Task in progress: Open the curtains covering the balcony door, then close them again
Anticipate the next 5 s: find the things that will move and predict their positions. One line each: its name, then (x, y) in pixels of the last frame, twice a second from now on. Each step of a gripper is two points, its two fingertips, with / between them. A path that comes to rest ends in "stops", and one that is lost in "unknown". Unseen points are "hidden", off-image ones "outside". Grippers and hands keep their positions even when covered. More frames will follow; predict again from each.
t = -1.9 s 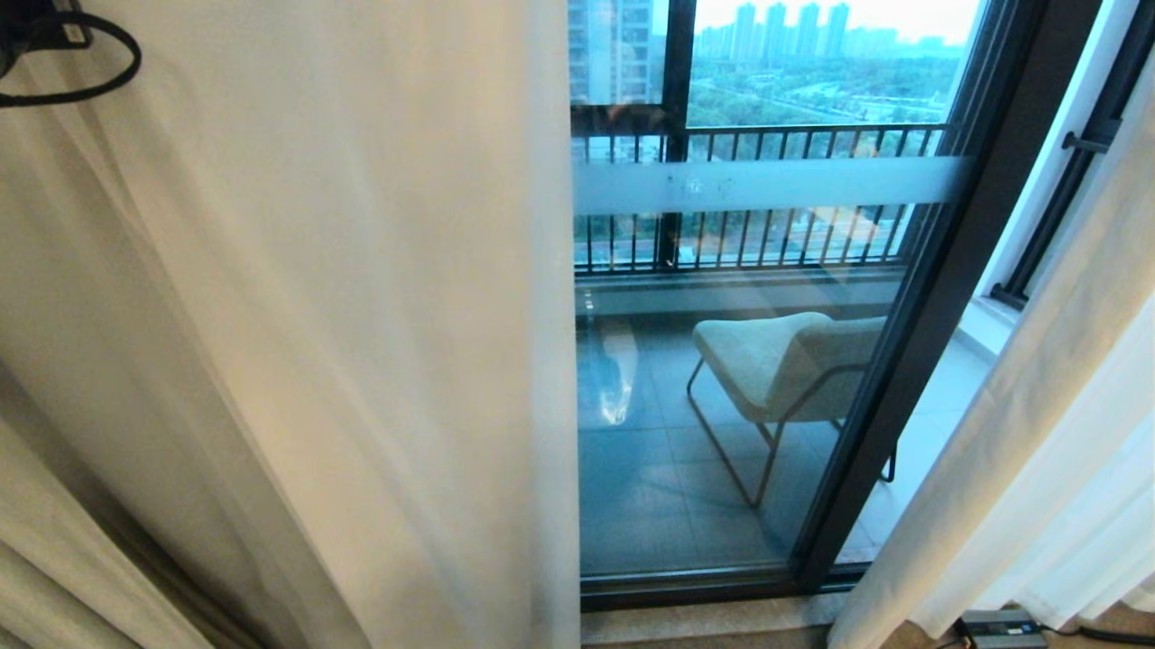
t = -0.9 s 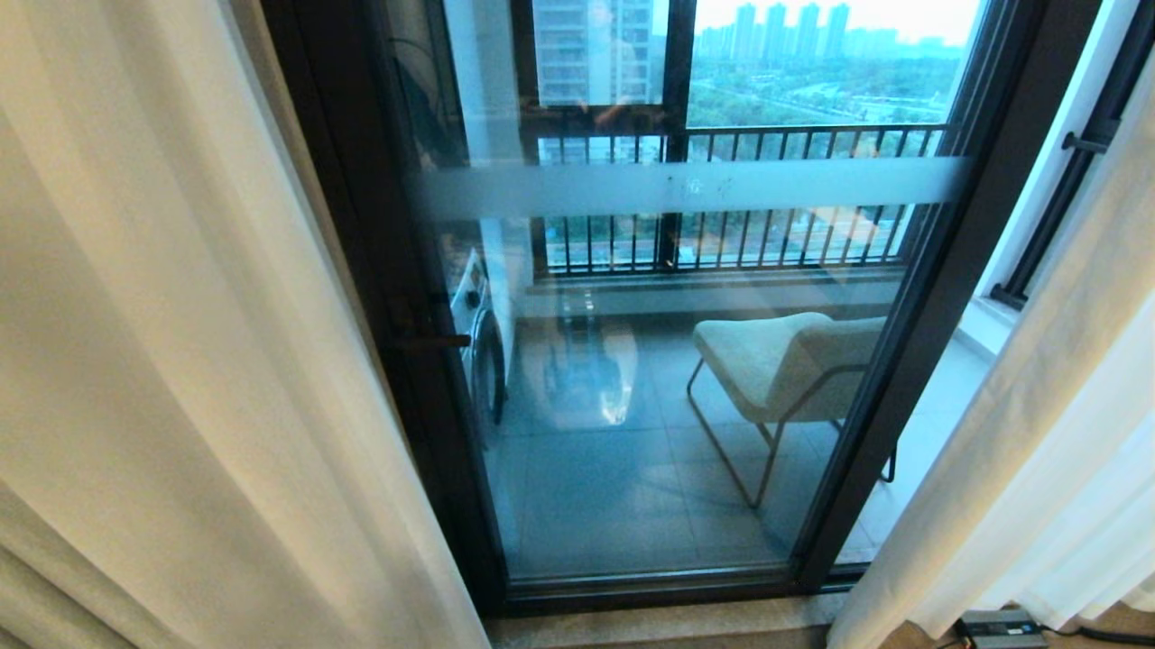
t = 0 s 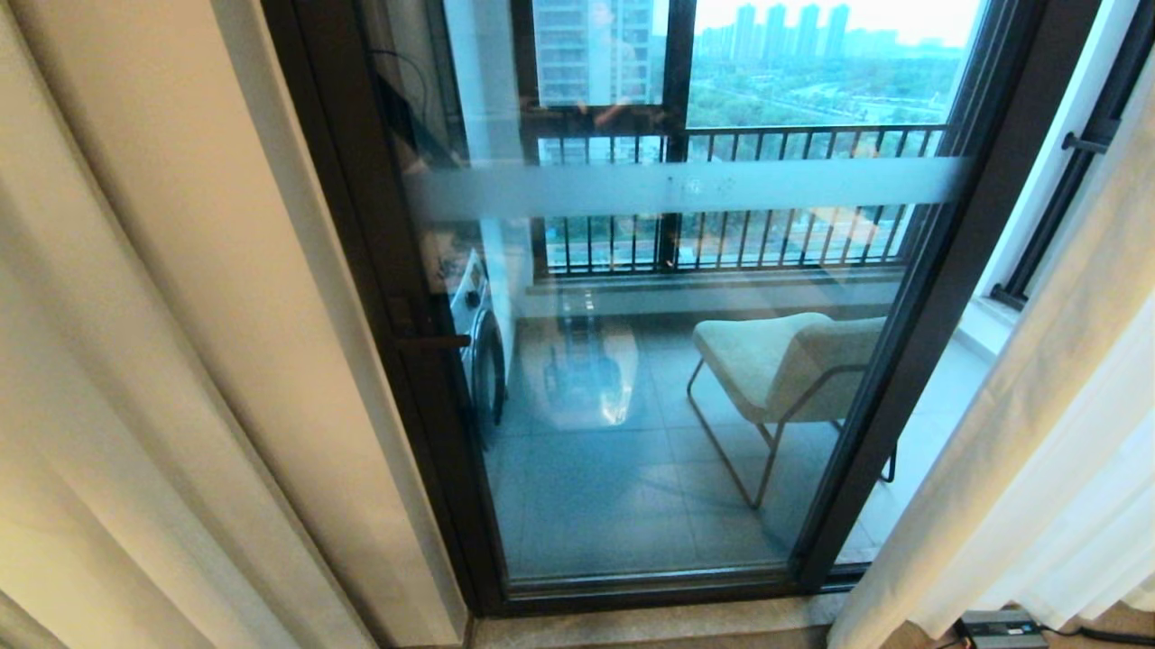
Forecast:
robot's left gripper: outside outside outside outside outside outside outside outside outside outside (75, 535)/(79, 535)

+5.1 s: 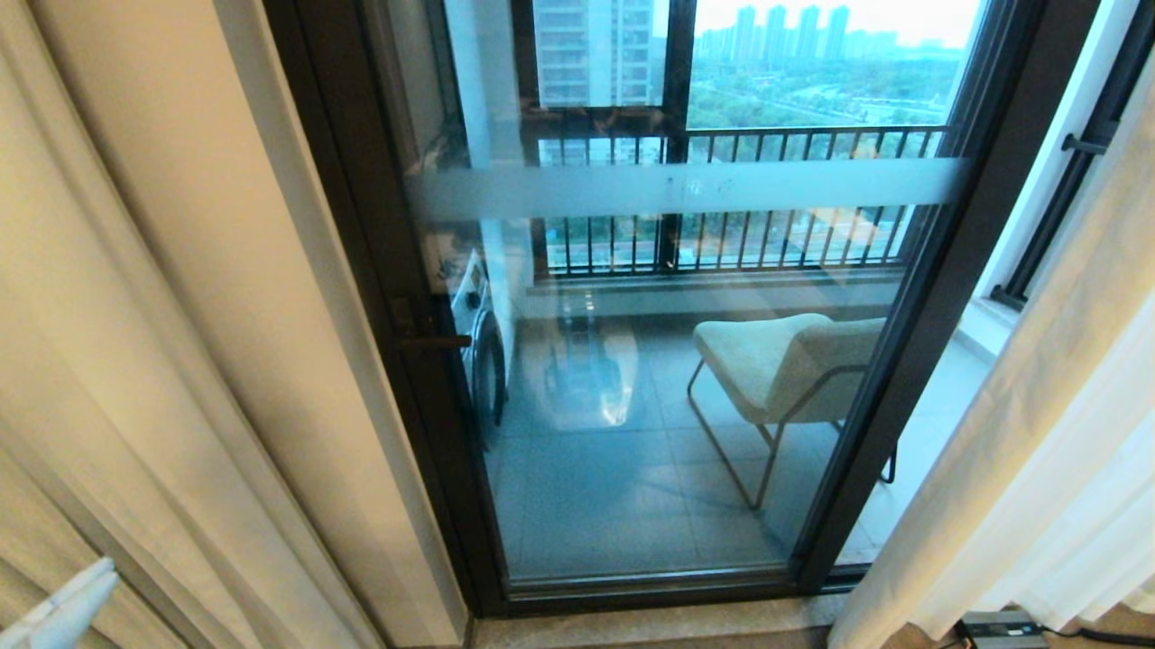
white sheer curtain: (130, 397) (130, 397) (130, 397) (130, 397) (130, 397) (127, 407) (122, 424) (118, 441) (108, 470) (96, 501) (87, 529)
white sheer curtain: (1047, 442) (1047, 442) (1047, 442) (1047, 442) (1047, 442) (1043, 430) (1036, 411) (1029, 393) (1008, 366) (977, 346) (948, 328)
robot's left gripper: (93, 577)/(97, 577) outside outside stops

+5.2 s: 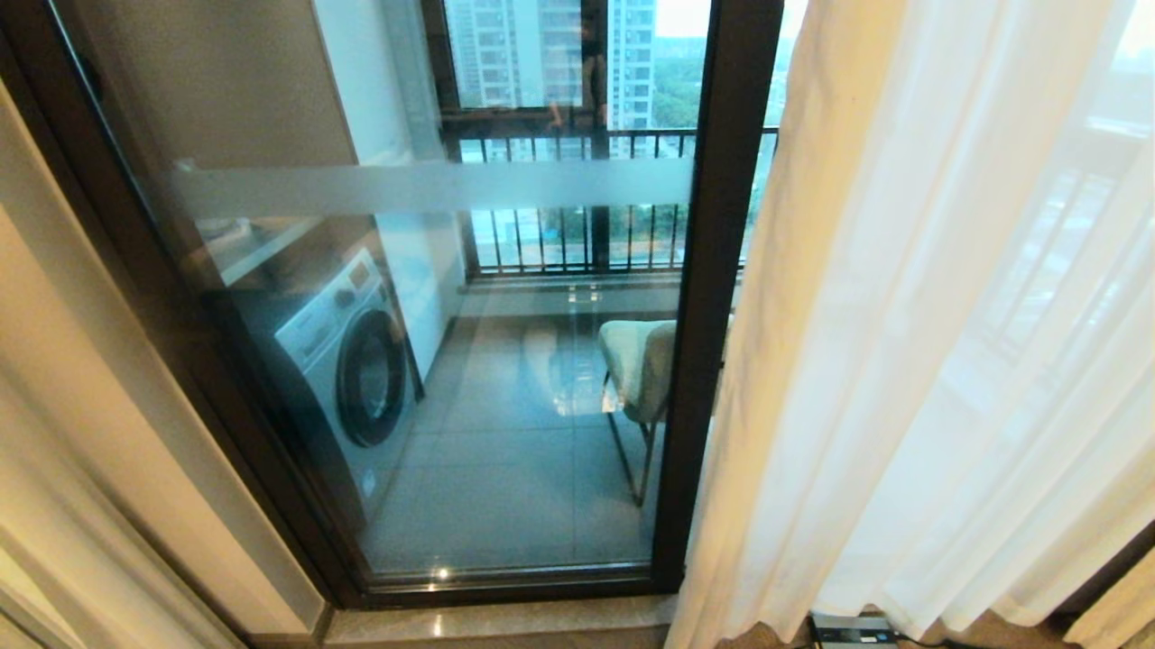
white sheer curtain: (83, 541) (70, 562) (61, 578) (58, 582) (68, 536) (85, 460) stops
white sheer curtain: (937, 321) (900, 308) (868, 301) (854, 299) (872, 309) (902, 324) stops
robot's right gripper: outside outside outside outside outside outside outside outside outside outside (1011, 130)/(1014, 129)

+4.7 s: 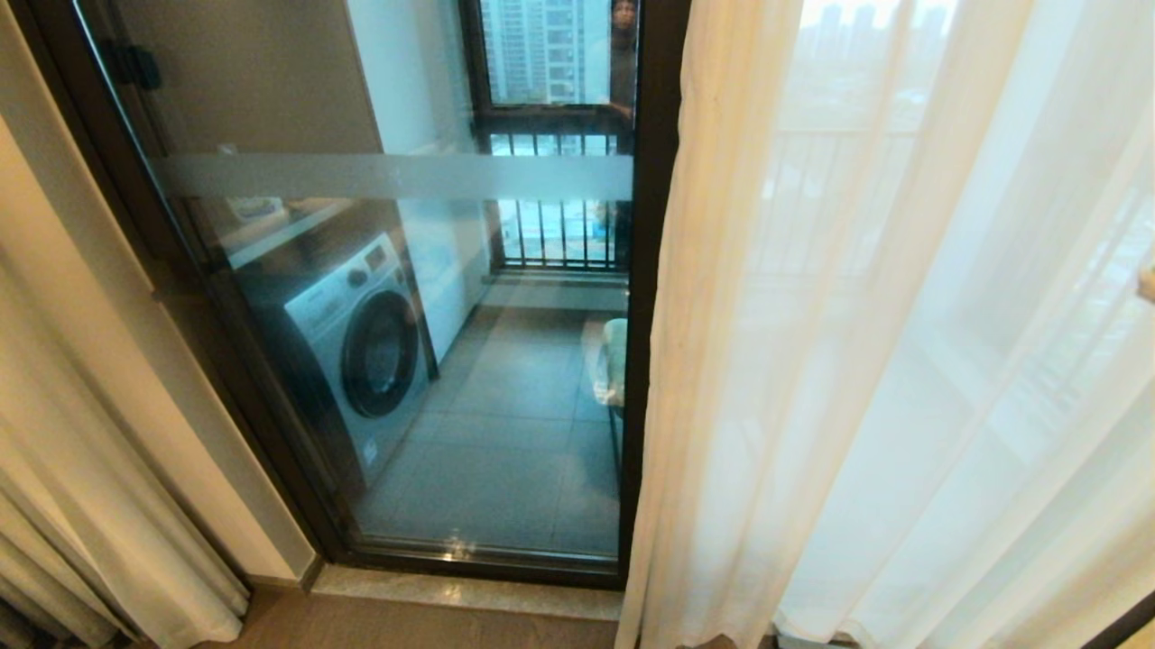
robot's right gripper: (1135, 261)/(1138, 260) (914, 94)/(917, 94) (764, 116)/(809, 108) (691, 117)/(756, 106) (688, 136)/(763, 132) (677, 148)/(753, 146) (686, 150)/(761, 150) (728, 134)/(805, 136) (763, 127)/(842, 129) (757, 140)/(834, 142) (731, 137)/(807, 140)

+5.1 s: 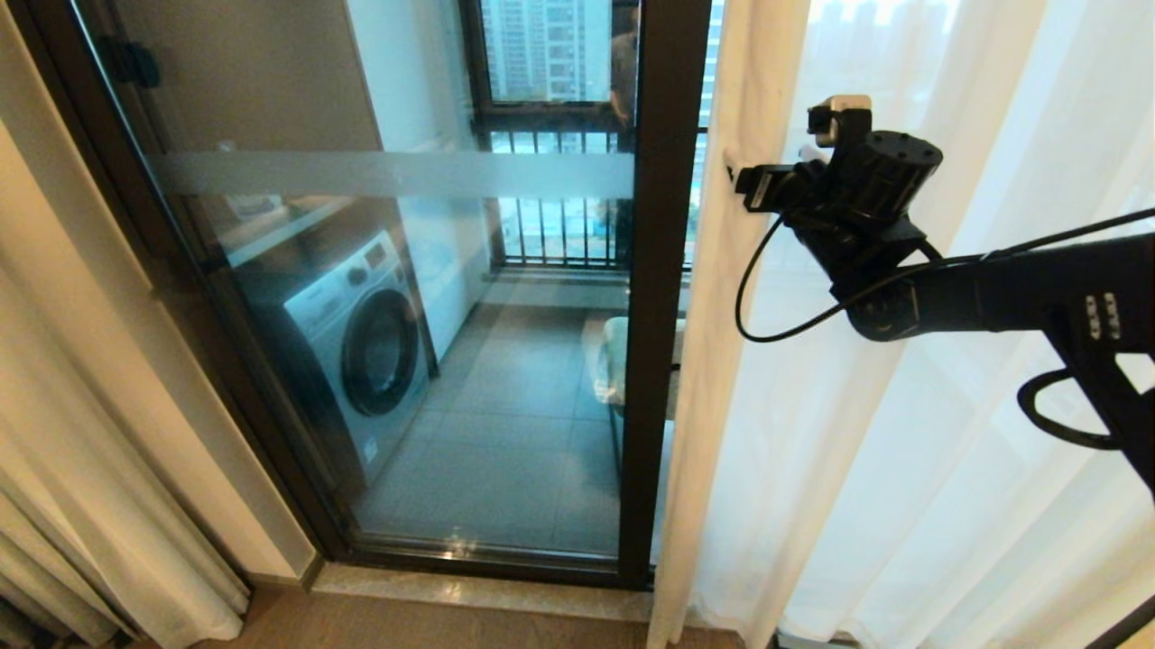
white sheer curtain: (920, 330) (918, 332) (935, 337) (954, 341) (972, 349) (992, 353) (1005, 354) stops
robot's right gripper: (731, 138)/(806, 140) (755, 131)/(791, 133) (810, 93)/(813, 93) (870, 44)/(873, 44) (925, 52)/(929, 51) (1016, 73)/(1021, 73) (1064, 97)/(1068, 96) (1074, 95)/(1079, 94) (1073, 104)/(1078, 104) stops

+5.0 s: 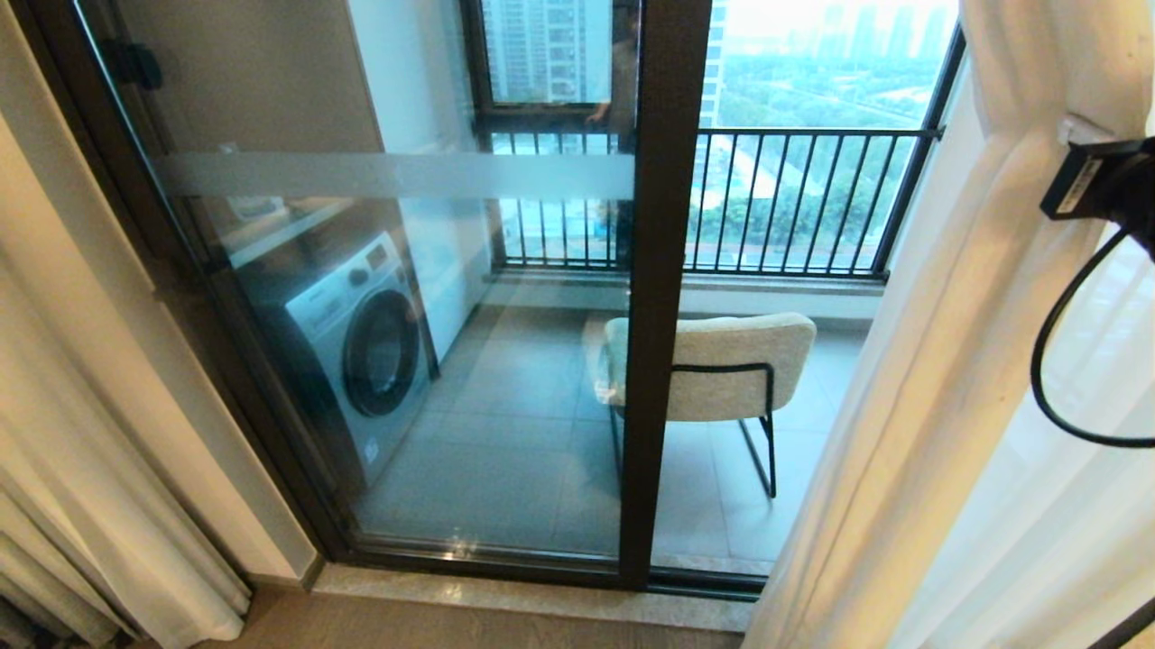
white sheer curtain: (85, 460) (81, 468) (76, 479) (68, 491) (61, 501) (55, 515) (46, 527) (38, 538) stops
white sheer curtain: (1009, 355) (989, 350) (958, 337) (926, 322) (901, 308) (873, 298) (861, 294) (849, 291) (856, 292) stops
robot's right gripper: (1074, 108)/(1078, 107) (1073, 108)/(1078, 108) (1072, 110)/(1077, 109) (1072, 110)/(1077, 109) (1070, 114)/(1075, 114) (1072, 113)/(1077, 112) (1072, 113)/(1077, 113) (1075, 111)/(1080, 111) (1075, 109)/(1080, 109) (1080, 106)/(1085, 105) (1078, 59)/(1083, 59)

